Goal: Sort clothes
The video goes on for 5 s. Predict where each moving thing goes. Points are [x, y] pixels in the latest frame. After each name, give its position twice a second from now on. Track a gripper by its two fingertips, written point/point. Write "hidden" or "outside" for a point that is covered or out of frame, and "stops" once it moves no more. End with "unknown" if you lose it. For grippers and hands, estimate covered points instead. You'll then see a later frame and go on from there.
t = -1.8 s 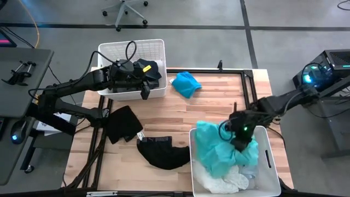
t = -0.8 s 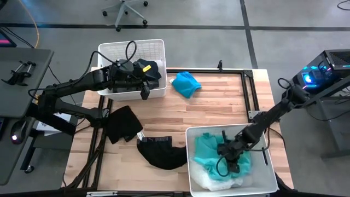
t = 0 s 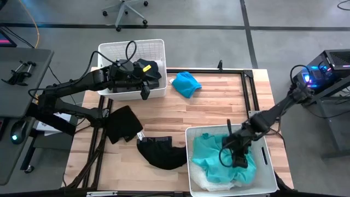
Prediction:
robot's left gripper: [156, 79]/[158, 83] [156, 79]/[158, 83] [157, 80]/[159, 84] [158, 83]/[160, 87] [158, 84]/[160, 88] [158, 86]/[160, 90] [155, 91]/[157, 95] [144, 133]/[141, 138] [156, 152]/[152, 159] [165, 151]/[161, 161] [166, 152]/[164, 161]
robot's right gripper: [233, 167]/[233, 161] [221, 156]/[220, 151] [220, 152]/[218, 143] [197, 96]/[200, 87] [186, 83]/[192, 77] [186, 78]/[192, 71] [190, 82]/[193, 73] [188, 93]/[191, 85] [190, 96]/[193, 87] [192, 98]/[195, 89] [195, 100]/[197, 91]

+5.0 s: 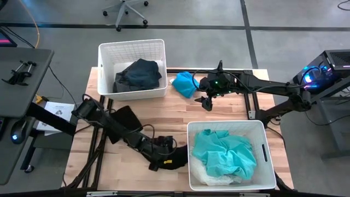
black shorts with waistband: [164, 153] [158, 152] [161, 110] [163, 69] [151, 58] [145, 74] [145, 80] stops
robot's left gripper: [166, 152]/[164, 161] [161, 156]/[162, 157] [156, 129]/[156, 129] [164, 75]/[165, 76] [147, 47]/[147, 48] [141, 80]/[141, 80] [139, 87]/[141, 88] [142, 78]/[147, 81] [143, 72]/[149, 75] [143, 73]/[149, 76] [143, 75]/[149, 79]
robot's right gripper: [195, 100]/[197, 91] [192, 98]/[194, 89] [188, 94]/[190, 84] [188, 94]/[190, 84] [187, 92]/[191, 83] [188, 87]/[193, 79] [181, 82]/[187, 76] [182, 78]/[188, 73] [176, 78]/[183, 72] [178, 81]/[183, 74] [202, 110]/[199, 100]

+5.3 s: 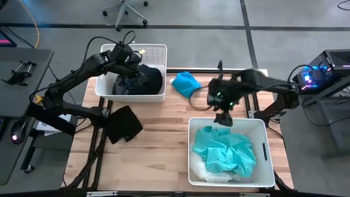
teal garment: [225, 151] [224, 150] [219, 141] [205, 151] [213, 155] [211, 154] [211, 152] [211, 150] [211, 150] [207, 148] [195, 137]
white plastic basket: [231, 152] [230, 151] [220, 142] [207, 150] [216, 152] [214, 151] [214, 150] [214, 149] [214, 149] [210, 146] [197, 133]
white cloth: [217, 164] [215, 162] [204, 146] [191, 147] [198, 149] [196, 149] [196, 148] [196, 147] [196, 147] [193, 144] [189, 140]
robot's left gripper: [144, 76]/[149, 80] [146, 78]/[150, 82] [146, 78]/[150, 82] [146, 78]/[150, 83] [147, 79]/[151, 84] [147, 79]/[151, 84] [147, 81]/[152, 85] [151, 83]/[155, 88] [157, 85]/[160, 91] stops
robot's right gripper: [215, 122]/[214, 112] [204, 119]/[205, 114] [217, 105]/[217, 105] [232, 126]/[232, 126] [237, 122]/[239, 122] [212, 95]/[218, 92] [190, 80]/[196, 76] [196, 75]/[200, 69] [221, 102]/[221, 94] [206, 111]/[206, 108] [204, 99]/[204, 99]

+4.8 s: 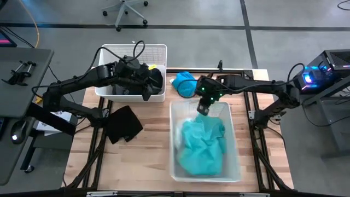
teal garment: [202, 145] [184, 125] [161, 151] [155, 148] stops
small blue cloth: [186, 84] [186, 84] [186, 84] [186, 84] [186, 84] [186, 84] [188, 85] [199, 90] [204, 84] [174, 124] [167, 140]
white plastic basket: [203, 141] [187, 120] [160, 147] [154, 144] stops
white cloth: [189, 140] hidden [155, 141] [155, 133] stops
robot's left gripper: [158, 84]/[161, 90] [152, 80]/[155, 86] [150, 76]/[152, 83] [150, 77]/[152, 84] [150, 76]/[152, 82] [148, 73]/[152, 78] [146, 70]/[151, 74] [146, 72]/[151, 76] [147, 74]/[151, 79] [149, 80]/[152, 87] [148, 90]/[149, 98]
robot's right gripper: [199, 103]/[199, 103] [218, 112]/[218, 112] [195, 137]/[195, 137] [186, 126]/[189, 124] [197, 92]/[200, 83] [193, 83]/[197, 76] [191, 89]/[194, 84] [204, 92]/[204, 92] [216, 84]/[217, 84] [181, 121]/[181, 121] [174, 138]/[174, 137]

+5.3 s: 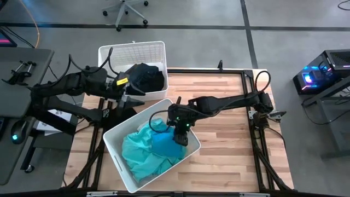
teal garment: [153, 149] [152, 149] [163, 147] [174, 144] [196, 150] [216, 163] [221, 164] stops
small blue cloth: [167, 143] [175, 145] [185, 145] [195, 145] [217, 154] [239, 169] [243, 174] stops
black folded cloth: [124, 121] [124, 121] [124, 121] [124, 121] [124, 121] [124, 121] [124, 121] [124, 121] [125, 122] [129, 125] [134, 124]
white plastic basket: [151, 145] [151, 145] [165, 142] [179, 139] [202, 145] [225, 159] [232, 161] stops
white cloth: [153, 133] [153, 133] hidden hidden hidden [228, 150] [234, 150] stops
robot's left gripper: [145, 95]/[145, 103] [141, 105]/[141, 111] [126, 117]/[128, 121] [133, 122]/[135, 126] [160, 119]/[161, 124] [164, 111]/[165, 115] [164, 113]/[165, 117] [154, 119]/[156, 123] [124, 129]/[129, 132] [124, 120]/[132, 121] [135, 130]/[138, 131]
robot's right gripper: [174, 139]/[174, 134] [189, 141]/[183, 131] [196, 153]/[191, 147] [206, 154]/[205, 153] [239, 175]/[238, 175] [265, 191]/[265, 190] outside/[264, 194] [214, 147]/[216, 136] [184, 100]/[188, 90] [180, 103]/[183, 93] [180, 103]/[183, 93]

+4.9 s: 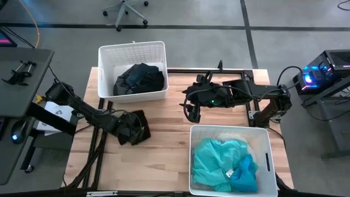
black shorts with waistband: [147, 78] [147, 78] [147, 78] [147, 78] [147, 78] [147, 78] [147, 78] [149, 81] [149, 86] [146, 85] [146, 85]
black folded cloth: [133, 127] [138, 104] [142, 81] [145, 65] [140, 77] [138, 78] [138, 78] [139, 81] [141, 85] [138, 84] [138, 84]
white plastic basket: [133, 72] [133, 72] [133, 72] [133, 72] [133, 72] [133, 72] [133, 72] [135, 75] [137, 81] [133, 80] [133, 80]
robot's left gripper: [133, 127]/[137, 129] [150, 142]/[150, 142] [159, 108]/[159, 108] [138, 62]/[138, 62] [132, 80]/[134, 81] [128, 69]/[135, 72] [123, 67]/[128, 72] [123, 67]/[129, 71] [122, 66]/[128, 70] [123, 67]/[129, 71] [115, 64]/[118, 70]
robot's right gripper: [180, 103]/[183, 93] [181, 104]/[183, 93] [195, 101]/[196, 90] [212, 95]/[214, 84] [207, 97]/[210, 86] [172, 93]/[173, 83] [155, 93]/[156, 86] [156, 93]/[157, 92] [154, 98]/[154, 98] [152, 99]/[153, 97] [158, 89]/[160, 82]

